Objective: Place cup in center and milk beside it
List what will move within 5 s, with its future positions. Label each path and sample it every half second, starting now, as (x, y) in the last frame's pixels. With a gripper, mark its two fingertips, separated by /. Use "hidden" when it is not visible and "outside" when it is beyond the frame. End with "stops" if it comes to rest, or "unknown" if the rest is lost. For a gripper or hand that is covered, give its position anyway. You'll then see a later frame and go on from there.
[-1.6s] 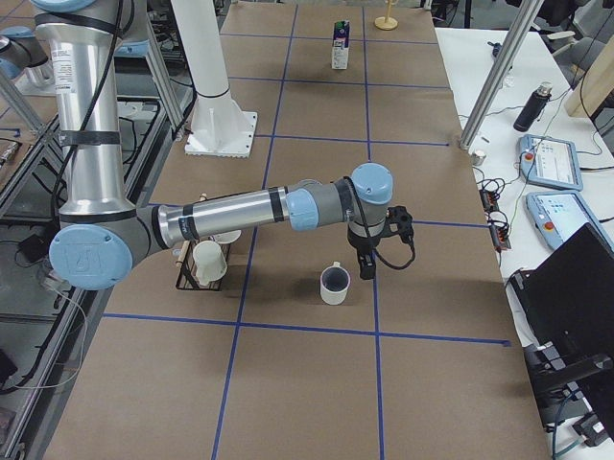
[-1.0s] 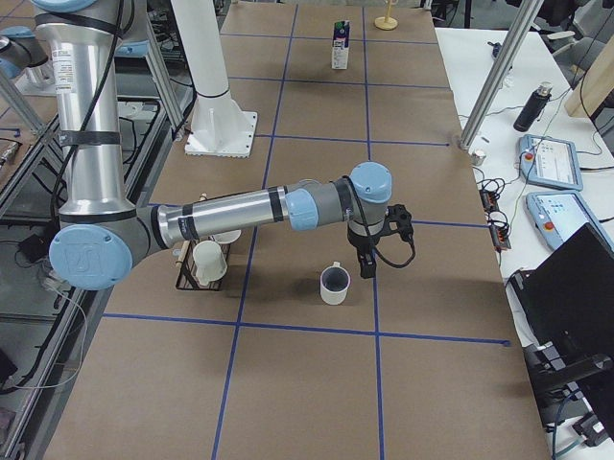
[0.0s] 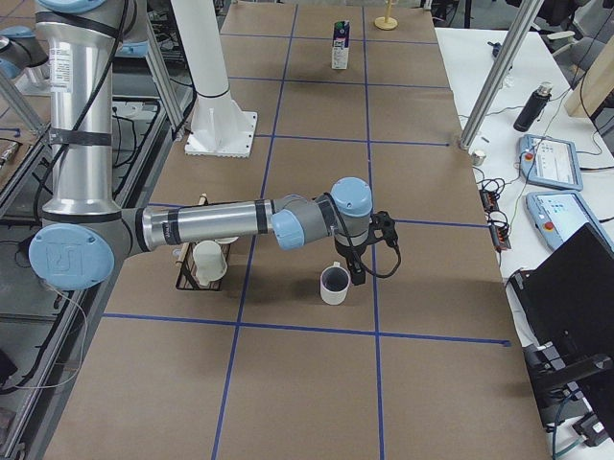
white cup with dark interior: (334, 285) (334, 285) (334, 285) (334, 285) (334, 285) (334, 285) (334, 285) (342, 237) (349, 189) (357, 146) (361, 135)
robot's right gripper: (346, 252)/(356, 280) (342, 260)/(349, 289) (340, 265)/(337, 294) (332, 273)/(322, 299) (332, 274)/(319, 299) (331, 277)/(318, 300) (327, 285)/(323, 293) (339, 266)/(338, 267) (354, 205)/(353, 206) (359, 149)/(359, 149) (366, 137)/(366, 138)

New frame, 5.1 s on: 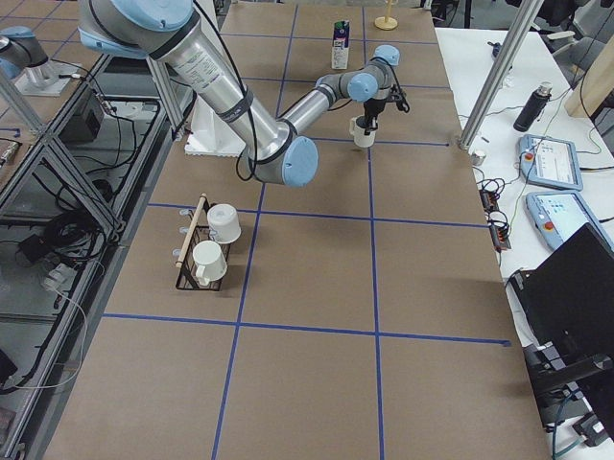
robot's left gripper: outside/(338, 3) outside/(338, 3) outside/(338, 2) outside/(337, 2) (345, 1)/(344, 7) (345, 17)/(347, 24) (344, 22)/(347, 30) (343, 26)/(344, 35) (342, 27)/(344, 36) (341, 31)/(342, 39) (340, 34)/(341, 42)
robot's right gripper: (365, 135)/(366, 136) (361, 135)/(361, 136) (361, 135)/(361, 135) (362, 125)/(362, 136) (375, 116)/(374, 136) (378, 147)/(377, 169) (377, 162)/(377, 184) (376, 171)/(375, 193) (373, 178)/(373, 201) (372, 183)/(371, 206) (365, 199)/(363, 224)

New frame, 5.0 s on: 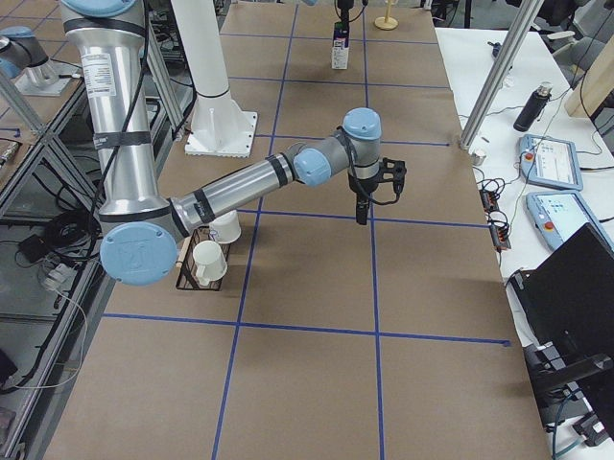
blue and white milk carton: (340, 45) (349, 48) (358, 51) (367, 56) (369, 75) (372, 93) (373, 107) stops
robot's left gripper: (340, 34)/(341, 42) (340, 36)/(340, 43) (350, 37)/(350, 43) (370, 47)/(371, 53) (380, 79)/(381, 87) (375, 93)/(376, 101) (374, 94)/(375, 102) (376, 87)/(378, 99) (376, 62)/(378, 73) (367, 24)/(365, 34) (352, 2)/(349, 11)
robot's right gripper: (365, 199)/(363, 224) (355, 222)/(352, 250) (353, 226)/(350, 254) (349, 234)/(346, 263) (346, 238)/(343, 268) stops

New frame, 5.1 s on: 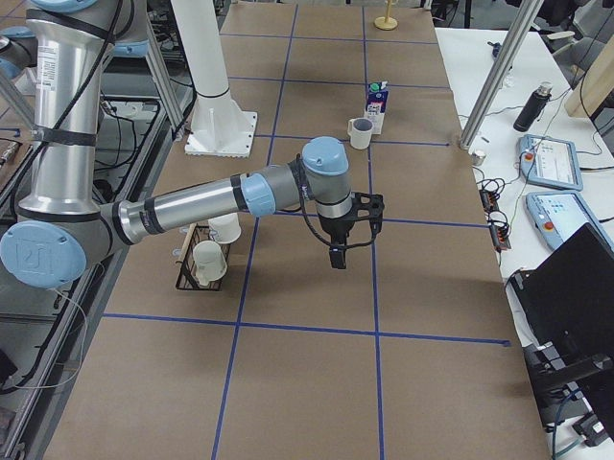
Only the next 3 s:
robot's left gripper: (347, 0)/(345, 9) outside/(339, 7) (340, 1)/(339, 9) (337, 8)/(334, 16) stops
robot's right gripper: (346, 238)/(343, 267) (344, 235)/(342, 264) (341, 231)/(339, 260) (338, 227)/(340, 256) (333, 226)/(338, 254) stops

